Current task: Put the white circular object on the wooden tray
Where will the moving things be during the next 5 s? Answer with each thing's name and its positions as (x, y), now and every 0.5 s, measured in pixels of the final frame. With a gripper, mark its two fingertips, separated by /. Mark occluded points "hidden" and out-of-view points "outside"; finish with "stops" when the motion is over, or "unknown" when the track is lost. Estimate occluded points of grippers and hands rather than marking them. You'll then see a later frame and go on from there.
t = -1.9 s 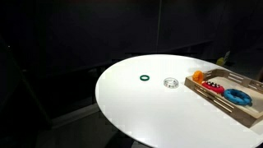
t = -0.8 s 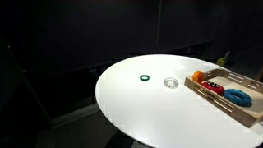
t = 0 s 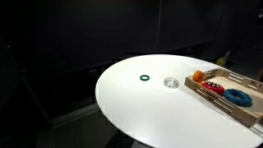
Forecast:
black robot gripper: outside (258, 26)/(261, 25) (252, 28)/(261, 26) (235, 29)/(247, 27) (210, 33)/(222, 30) (191, 44)/(202, 41) (182, 55)/(192, 51) (180, 67)/(189, 62) (179, 72)/(189, 67) (174, 77)/(183, 71) (168, 81)/(177, 74)

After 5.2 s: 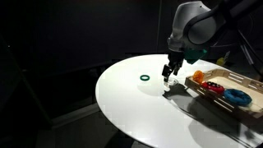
clear white ring with beads: (171, 83) (171, 83) (171, 83) (171, 83) (171, 80) (171, 71) (179, 63) (193, 60) (211, 60) (221, 78) (220, 84)
black robot gripper: (166, 82)/(175, 75) (164, 84)/(174, 78) (164, 87)/(173, 82) (167, 87)/(170, 84) (166, 83)/(169, 81) (166, 74)/(170, 72) (173, 66)/(177, 64) (187, 63)/(191, 61) (206, 63)/(210, 61) (220, 73)/(226, 70) (226, 73)/(235, 69)

